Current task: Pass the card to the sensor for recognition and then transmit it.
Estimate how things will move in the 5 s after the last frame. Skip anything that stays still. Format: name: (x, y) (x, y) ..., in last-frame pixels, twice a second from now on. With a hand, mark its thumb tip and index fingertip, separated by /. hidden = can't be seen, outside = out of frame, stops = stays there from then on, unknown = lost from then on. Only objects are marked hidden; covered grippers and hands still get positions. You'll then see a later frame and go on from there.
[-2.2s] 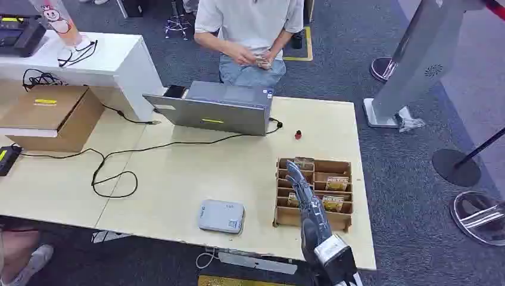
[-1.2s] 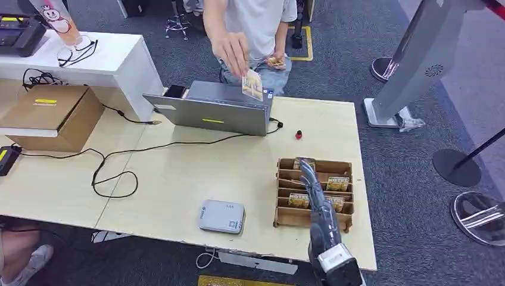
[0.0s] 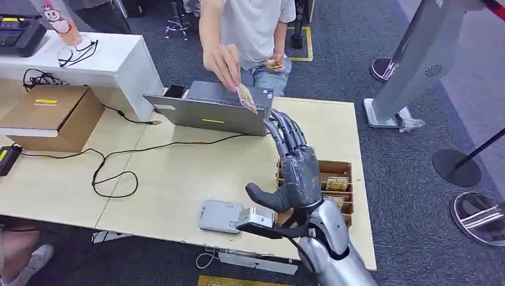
yellow hotel card: (247, 98) (245, 106) (245, 124) (246, 134) (248, 141) (252, 135) (254, 131) (250, 136) (235, 156) (223, 174) (216, 190)
stack of hotel cards: (273, 65) (273, 65) (273, 66) (273, 66) (273, 66) (273, 66) (273, 66) (271, 64) (261, 58) (249, 54) (236, 52)
robot hand: (249, 186)/(265, 120) (238, 183)/(257, 119) (232, 164)/(252, 107) (243, 160)/(253, 105) (253, 154)/(254, 106) (254, 144)/(253, 117) (255, 135)/(255, 127) (252, 139)/(253, 130) (238, 157)/(241, 143) (227, 173)/(230, 158) (219, 190)/(222, 174)
human hand on the left: (239, 81)/(238, 88) (237, 90)/(236, 97) (234, 109)/(234, 116) (234, 120)/(235, 127) (235, 127)/(236, 135) (238, 125)/(237, 133) (240, 106)/(240, 113) (262, 31)/(266, 26) (260, 44)/(260, 53) (252, 47)/(250, 61) (239, 45)/(234, 58)
human hand on the right: (275, 62)/(266, 67) (275, 62)/(266, 67) (275, 63)/(266, 69) (275, 63)/(266, 69) (275, 63)/(266, 69) (275, 63)/(266, 69) (275, 63)/(266, 68) (272, 60)/(264, 66) (261, 54)/(256, 62) (251, 52)/(245, 62) (239, 53)/(231, 63)

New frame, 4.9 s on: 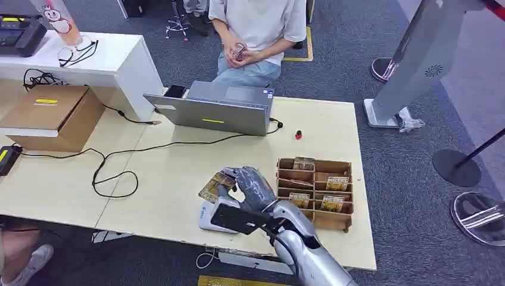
yellow hotel card: (216, 187) (214, 200) (214, 203) (213, 204) (214, 204) (213, 208) (212, 212) (214, 212) (218, 211) (222, 209) (223, 209)
stack of hotel cards: (239, 52) (225, 52) (220, 50) (229, 55) (241, 54) (246, 56) (248, 53) (250, 53) (254, 54) stops
robot hand: (220, 186)/(223, 171) (216, 200)/(218, 185) (215, 203)/(216, 187) (213, 204)/(215, 189) (214, 205)/(216, 189) (214, 208)/(215, 192) (213, 214)/(213, 198) (215, 214)/(215, 198) (218, 212)/(218, 197) (221, 211)/(222, 196) (223, 211)/(223, 196)
human hand on the left: (242, 45)/(238, 58) (229, 45)/(221, 57) (223, 42)/(215, 55) (234, 47)/(228, 59) (246, 37)/(239, 54) (250, 46)/(248, 58) (253, 43)/(251, 55) (256, 43)/(253, 55) (259, 45)/(257, 57) stops
human hand on the right: (243, 52)/(234, 62) (228, 54)/(219, 63) (222, 51)/(212, 60) (231, 52)/(223, 63) (244, 51)/(234, 63) (249, 51)/(240, 63) (251, 51)/(241, 63) (254, 52)/(245, 63) (258, 52)/(249, 63) (261, 52)/(254, 63) (262, 51)/(254, 62)

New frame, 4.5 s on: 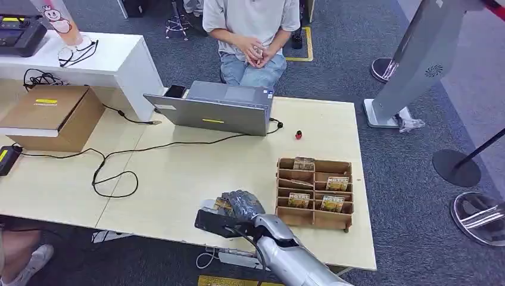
yellow hotel card: (222, 209) (223, 209) (225, 209) (226, 210) (227, 210) (228, 210) (228, 210) (228, 210) (226, 210) (222, 210) (209, 199)
stack of hotel cards: (257, 55) (256, 55) (256, 54) (247, 55) (239, 56) (246, 59) stops
robot hand: (221, 211)/(222, 196) (223, 211)/(223, 196) (224, 211)/(225, 195) (226, 211)/(226, 196) (227, 212)/(227, 196) (227, 212)/(228, 196) (227, 212)/(228, 196) (227, 212)/(228, 196) (226, 212)/(226, 197) (223, 211)/(221, 195) (210, 200)/(209, 184)
human hand on the left: (262, 47)/(260, 59) (260, 45)/(257, 56) (257, 43)/(254, 54) (247, 48)/(249, 58) (236, 52)/(245, 63) (241, 55)/(249, 66) stops
human hand on the right: (261, 52)/(254, 63) (262, 51)/(254, 62) (263, 51)/(254, 62) (260, 44)/(254, 55) (258, 38)/(254, 49) (259, 0)/(252, 0) (257, 1)/(251, 0) (257, 1)/(251, 0) (258, 1)/(252, 0) outside outside

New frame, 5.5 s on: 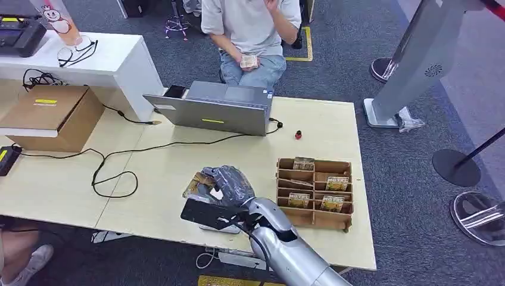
yellow hotel card: (200, 186) (200, 172) (202, 162) (216, 142) (244, 121) (262, 116) (271, 113) (257, 81) (243, 53) (243, 50) (242, 48)
stack of hotel cards: (249, 62) (249, 62) (242, 62) (234, 65) (233, 67) (236, 70) (238, 70) (236, 68) (236, 64) (238, 59) (239, 54)
robot hand: (200, 186)/(202, 171) (202, 172)/(205, 156) (205, 162)/(208, 146) (219, 143)/(224, 128) (246, 123)/(254, 110) (266, 117)/(274, 106) (267, 122)/(288, 95) (258, 127)/(292, 84) (258, 136)/(294, 89) (266, 153)/(298, 104) (273, 169)/(303, 119)
human hand on the left: (242, 57)/(253, 69) (243, 58)/(254, 68) (236, 58)/(244, 69) (227, 61)/(236, 72) (225, 63)/(235, 75) (228, 65)/(237, 77) (230, 66)/(238, 77) (229, 64)/(237, 76) (232, 57)/(237, 70) (238, 47)/(239, 62) (245, 38)/(241, 54)
human hand on the right: (266, 1)/(264, 0) (255, 20)/(251, 26) (247, 40)/(239, 57) (247, 52)/(234, 79) (251, 68)/(248, 99) (250, 94)/(264, 114) (253, 107)/(265, 124) (245, 74)/(250, 93) (238, 48)/(236, 65) (242, 48)/(236, 62) (245, 48)/(237, 60)

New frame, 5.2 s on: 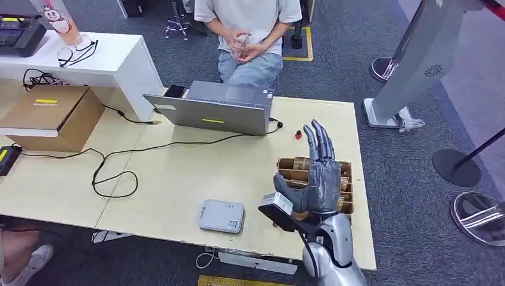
yellow hotel card: (242, 47) (249, 49) (255, 52) (260, 54) (260, 52) (259, 52) (256, 54) stops
stack of hotel cards: (240, 52) (247, 54) (254, 55) (260, 56) (259, 55) (258, 55) (255, 56) stops
robot hand: (277, 177)/(305, 126) (277, 182)/(302, 133) (276, 188)/(299, 141) (276, 192)/(296, 147) (276, 194)/(294, 148) (277, 195)/(291, 149) (276, 200)/(287, 153) (277, 201)/(286, 155) (281, 201)/(289, 155) (287, 200)/(294, 156) (292, 199)/(298, 156)
human hand on the left: (248, 33)/(242, 50) (254, 38)/(250, 53) (261, 43)/(257, 57) (266, 47)/(263, 59) (266, 44)/(262, 57) (264, 43)/(260, 55) (261, 47)/(256, 58) (260, 44)/(256, 55) (259, 41)/(255, 53) (257, 46)/(254, 57) (258, 48)/(255, 59)
human hand on the right: (246, 48)/(238, 58) (253, 49)/(244, 60) (260, 49)/(251, 61) (266, 50)/(256, 62) (265, 48)/(256, 60) (263, 48)/(254, 60) (260, 50)/(251, 62) stops

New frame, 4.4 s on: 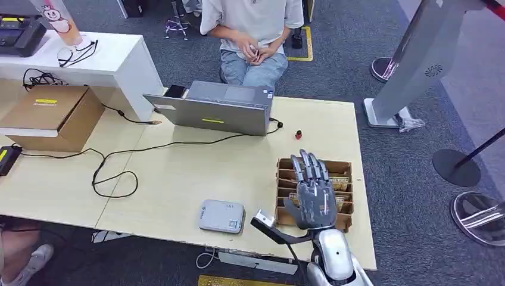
robot hand: (286, 201)/(293, 156) (291, 199)/(297, 156) (297, 198)/(302, 156) (299, 201)/(301, 158) (301, 201)/(301, 156) (303, 198)/(302, 151) (304, 197)/(302, 149) (305, 198)/(300, 150) (305, 198)/(300, 152) (307, 195)/(301, 152) (307, 193)/(303, 160)

